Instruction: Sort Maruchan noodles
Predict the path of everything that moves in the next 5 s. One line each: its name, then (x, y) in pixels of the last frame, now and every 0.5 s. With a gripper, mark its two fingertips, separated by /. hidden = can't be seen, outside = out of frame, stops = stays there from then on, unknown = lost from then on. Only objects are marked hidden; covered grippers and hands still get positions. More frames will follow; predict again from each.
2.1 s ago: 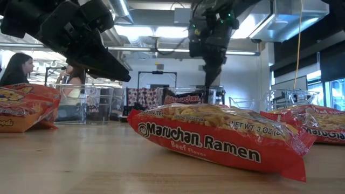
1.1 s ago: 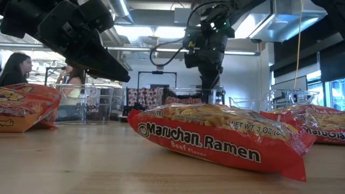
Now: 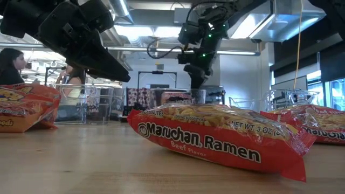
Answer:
red Maruchan beef ramen packet: (221, 138) (221, 138) (221, 138) (221, 138) (221, 138) (223, 136) (231, 128) (232, 125) (234, 117) (237, 107) (239, 100)
robot's left gripper: (130, 79)/(128, 75) (130, 78)/(129, 74) (132, 76)/(131, 71) (156, 69)/(155, 59) (200, 47)/(205, 27) (186, 108)/(188, 98) (187, 147)/(192, 146) (193, 142)/(199, 140) (202, 136)/(209, 132) (195, 131)/(201, 126) (152, 78)/(150, 66)
robot's right gripper: (191, 95)/(191, 95) (189, 96)/(191, 96) (202, 54)/(203, 60) (238, 49)/(231, 64) (241, 44)/(231, 75) (236, 88)/(233, 118) (240, 81)/(235, 122) (227, 86)/(234, 128) (204, 97)/(213, 141) (209, 110)/(210, 128) (215, 87)/(213, 105)

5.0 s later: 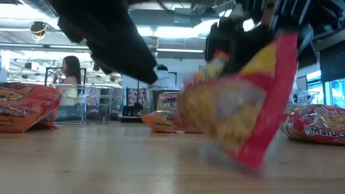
red Maruchan beef ramen packet: (238, 101) (245, 77) (252, 53) (271, 59) (283, 71) (260, 70) (276, 36) (285, 45) (271, 37) (265, 30) (236, 83)
robot's left gripper: (154, 80)/(153, 68) (143, 69)/(139, 56) (148, 66)/(144, 53) (149, 67)/(146, 56) (153, 67)/(150, 57) (154, 66)/(152, 56) (183, 44)/(189, 30) (211, 32)/outside (230, 40)/outside (230, 37)/(235, 6) (216, 35)/(221, 23)
robot's right gripper: (215, 93)/(212, 111) (234, 41)/(229, 55) (243, 44)/(240, 50) (262, 66)/(261, 66) (275, 78)/(276, 76) (251, 77)/(251, 76) (259, 37)/(249, 46) (282, 43)/(262, 55) (262, 25)/(242, 38) (245, 14)/(228, 30) (320, 10)/(285, 38)

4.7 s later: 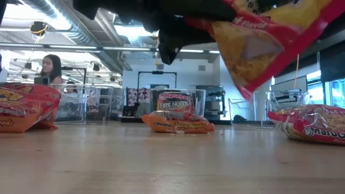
red Maruchan beef ramen packet: (264, 27) (221, 113) (217, 119) (221, 120) (228, 124) (227, 126) (228, 123) (228, 119) (229, 120) (229, 93) (234, 64)
robot's left gripper: (227, 33)/(231, 15) (216, 37)/(219, 31) (192, 81)/(195, 78) (176, 121)/(179, 120) (194, 88)/(197, 77) (196, 108)/(200, 103) (197, 151)/(202, 151) (199, 151)/(204, 151) (205, 145)/(210, 145) (176, 121)/(178, 119) (156, 112)/(151, 110)
robot's right gripper: (261, 4)/(236, 30) (298, 37)/(275, 53) (268, 71)/(259, 82) (250, 114)/(245, 111) (235, 90)/(232, 90) (239, 79)/(245, 103) (223, 108)/(234, 133) (211, 87)/(223, 128) (203, 110)/(218, 139) (211, 109)/(213, 119) (220, 57)/(220, 62)

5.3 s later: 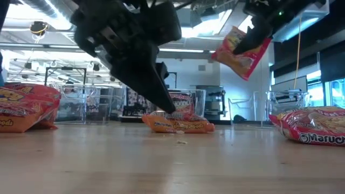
red Maruchan beef ramen packet: (242, 52) (253, 67) (258, 100) (251, 110) (249, 111) stops
red Maruchan beef ramen packet: (322, 126) (322, 126) (322, 126) (322, 126) (322, 126) (322, 126) (322, 126) (322, 126) (322, 126) (307, 128) (285, 130)
robot's left gripper: (173, 111)/(170, 109) (174, 106)/(171, 104) (173, 105)/(170, 102) (181, 100)/(179, 97) (180, 100)/(178, 96) (180, 100)/(177, 96) (180, 99)/(178, 96) (190, 92)/(190, 88) (229, 85)/(231, 81) (228, 103)/(231, 99) (234, 83)/(237, 75)
robot's right gripper: (233, 52)/(234, 53) (249, 68)/(249, 66) (255, 105)/(253, 104) (244, 110)/(243, 109) (244, 114)/(244, 111) (245, 108)/(245, 102) (246, 106)/(244, 100) (242, 70)/(243, 72) (306, 79)/(298, 85) outside (289, 103)/(283, 111)

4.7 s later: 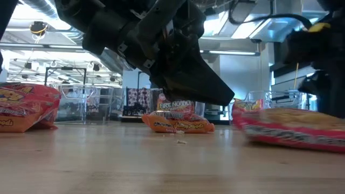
red Maruchan beef ramen packet: (298, 129) (276, 131) (277, 131) (277, 131) (276, 130) (276, 129) (271, 124) (270, 94) (266, 75) (258, 75) (260, 106)
robot's left gripper: (229, 101)/(232, 97) (239, 70)/(243, 59) (225, 142)/(229, 139) (224, 143)/(228, 141) (221, 143)/(226, 142) (221, 143)/(226, 141) (221, 137)/(226, 135) (188, 105)/(189, 101) (190, 100)/(191, 96) (192, 98)/(193, 94) (193, 97)/(194, 94)
robot's right gripper: (336, 122)/(325, 125) (270, 90)/(264, 104) (250, 101)/(244, 124) (252, 105)/(248, 130) (254, 111)/(250, 143) (267, 110)/(259, 143) (262, 125)/(259, 132) (264, 90)/(261, 93) (257, 51)/(256, 51) (258, 76)/(257, 75) (258, 104)/(257, 103)

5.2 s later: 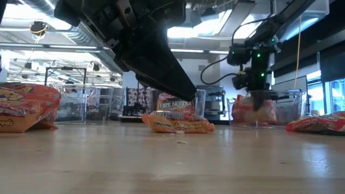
red Maruchan beef ramen packet: (325, 124) (325, 124) (325, 124) (325, 124) (325, 124) (307, 127) (271, 128) (281, 127) (294, 128) (299, 130) (296, 131)
robot's left gripper: (193, 97)/(194, 94) (195, 94)/(196, 91) (195, 94)/(195, 90) (194, 93)/(194, 89) (196, 89)/(197, 84) (196, 89)/(197, 84) (220, 79)/(224, 73) (247, 124)/(253, 122) (235, 129)/(240, 129) (263, 98)/(269, 96) (217, 111)/(222, 112)
robot's right gripper: (254, 110)/(253, 109) (253, 111)/(250, 104) (254, 95)/(251, 87) (280, 70)/(279, 72) (326, 112)/(325, 112) (313, 121)/(312, 121) (277, 101)/(277, 102) (309, 119)/(308, 119) (340, 101)/(338, 103) (316, 100)/(315, 100) outside/(334, 119)

